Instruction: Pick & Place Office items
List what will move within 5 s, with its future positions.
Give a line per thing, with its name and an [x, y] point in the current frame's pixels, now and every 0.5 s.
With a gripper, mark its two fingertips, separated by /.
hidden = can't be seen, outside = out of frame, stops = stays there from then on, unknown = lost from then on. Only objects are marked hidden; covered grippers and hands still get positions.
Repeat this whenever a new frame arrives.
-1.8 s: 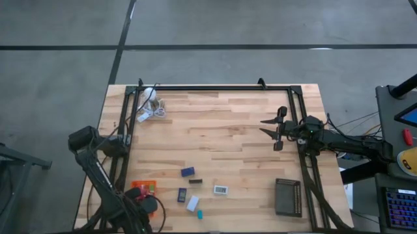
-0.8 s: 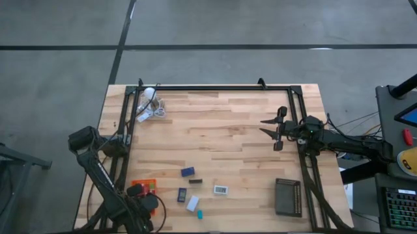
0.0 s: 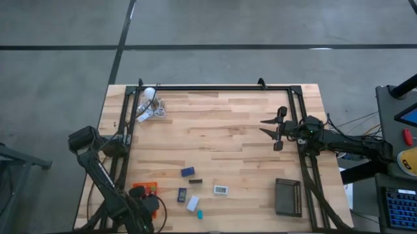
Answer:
robot's left gripper: [148, 206]/[151, 216] [148, 206]/[151, 216] [148, 207]/[150, 218] [149, 206]/[152, 218] [159, 200]/[161, 212] [169, 192]/[169, 204] [182, 181]/[183, 192] [191, 173]/[193, 184] [195, 169]/[196, 180] [196, 170]/[196, 180] [196, 174]/[196, 184]

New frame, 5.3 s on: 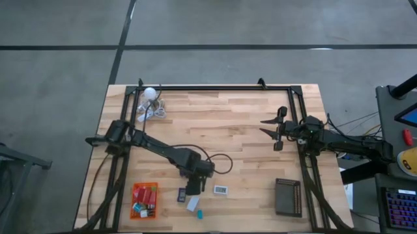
small black rectangular device: hidden hidden hidden hidden hidden hidden hidden hidden [233, 178] [239, 178] [243, 175]
robot's left gripper: [196, 176]/[196, 185] [199, 180]/[199, 184] [200, 175]/[200, 177] [201, 172]/[201, 175] [205, 170]/[205, 172] [216, 169]/[216, 171] [225, 171]/[225, 173] [228, 174]/[227, 176] [231, 177]/[230, 180] [242, 179]/[241, 182] [246, 173]/[245, 176]

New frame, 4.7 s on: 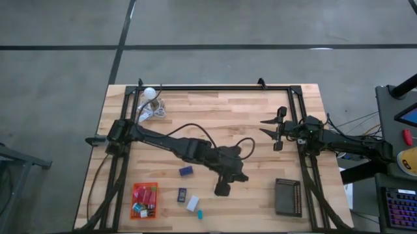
small black rectangular device: [243, 178] [243, 174] [238, 169] [228, 163] [225, 156] [225, 161] [225, 157] [226, 153] stops
robot's left gripper: [245, 178]/[244, 181] [247, 171]/[247, 174] [244, 170]/[243, 173] [228, 165]/[227, 168] [229, 157]/[228, 160] [229, 161]/[228, 164] [229, 158]/[229, 161] [230, 152]/[230, 155] stops
robot's right gripper: [259, 129]/[260, 122] [259, 129]/[260, 123] [259, 129]/[260, 123] [259, 129]/[260, 123] [259, 129]/[260, 123] [259, 129]/[260, 123] [260, 127]/[260, 122] [260, 129]/[260, 124] [255, 144]/[254, 138] [244, 154]/[242, 148] [232, 151]/[231, 144]

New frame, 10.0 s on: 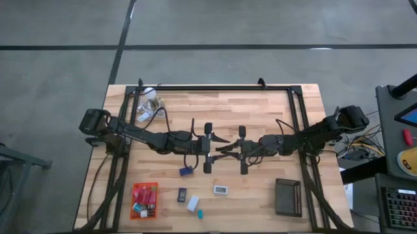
robot's left gripper: [230, 143]/[230, 155] [230, 143]/[230, 156] [222, 139]/[222, 152] [202, 138]/[202, 150] [197, 139]/[196, 151] [198, 139]/[197, 151] stops
robot's right gripper: [221, 152]/[221, 149] [221, 151]/[221, 149] [221, 151]/[221, 149] [222, 151]/[222, 149] [238, 152]/[238, 150] [260, 170]/[262, 168] [285, 184]/[287, 182] [288, 204]/[290, 203] [287, 206]/[292, 204] [286, 207]/[293, 203] [277, 214]/[283, 208]

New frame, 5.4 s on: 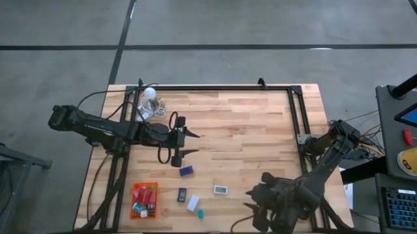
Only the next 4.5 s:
robot's right gripper: [245, 204]/[247, 195] [239, 189]/[242, 181] [233, 192]/[236, 184] [225, 190]/[228, 182] [221, 193]/[222, 185] [218, 195]/[220, 187] [217, 194]/[219, 186] [220, 192]/[222, 184] [220, 189]/[221, 185] [220, 188]/[221, 185]

